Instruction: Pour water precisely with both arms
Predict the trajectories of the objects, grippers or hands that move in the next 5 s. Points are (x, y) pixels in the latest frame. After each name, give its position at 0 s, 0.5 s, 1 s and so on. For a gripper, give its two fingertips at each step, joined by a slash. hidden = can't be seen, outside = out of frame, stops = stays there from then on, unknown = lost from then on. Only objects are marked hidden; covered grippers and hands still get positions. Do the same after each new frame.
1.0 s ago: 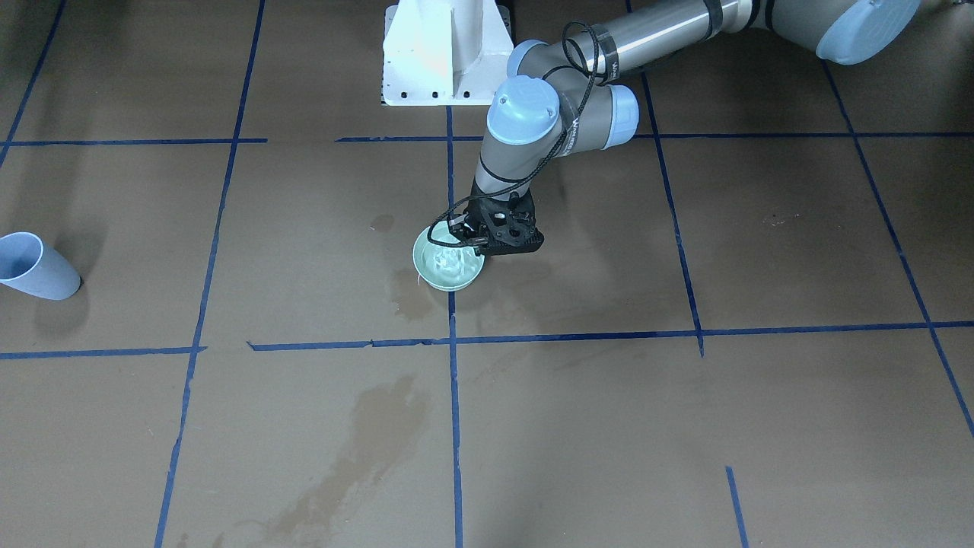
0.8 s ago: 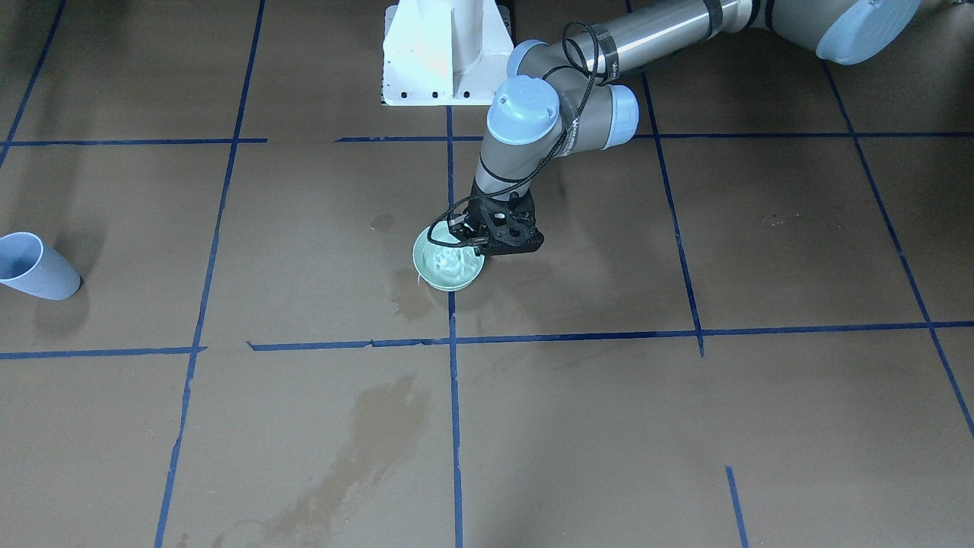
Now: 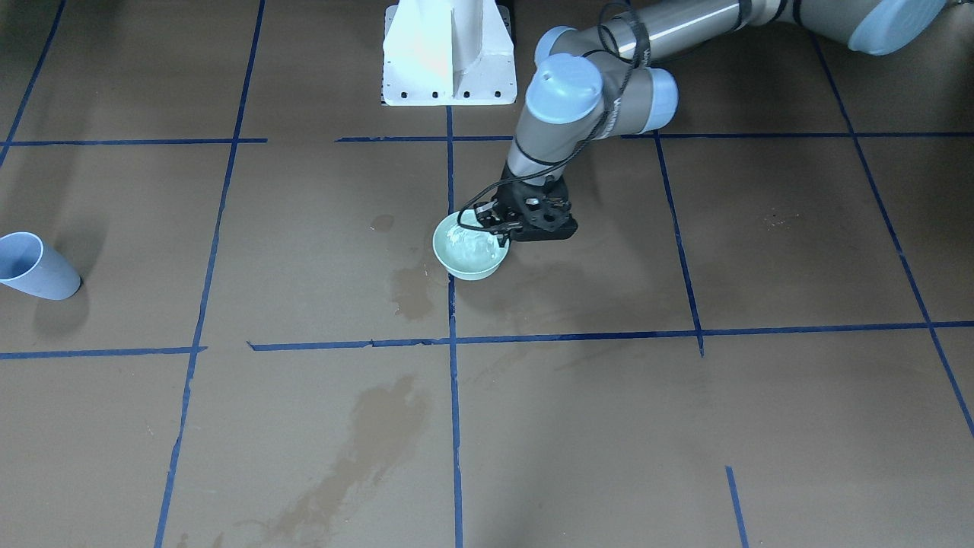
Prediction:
pale green bowl: (470, 247) (528, 246) (586, 245) (641, 244) (690, 243) (738, 242) (762, 241) (785, 240) (801, 239) stops
robot's left gripper: (514, 240)/(513, 240) (564, 239)/(563, 239) (616, 248)/(614, 247) (678, 249)/(676, 248) (733, 248)/(731, 248) (779, 250)/(778, 250) (820, 251)/(819, 250) (827, 247)/(826, 247) (835, 246)/(822, 242) (867, 252)/(827, 240) outside/(931, 250)

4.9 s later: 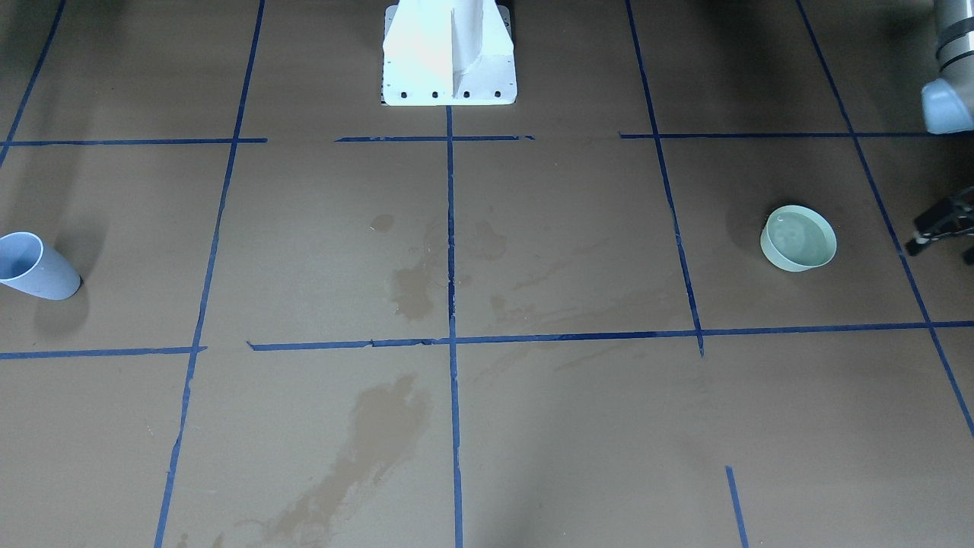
robot's left gripper: (959, 261)/(907, 252) outside outside outside outside outside outside outside stops

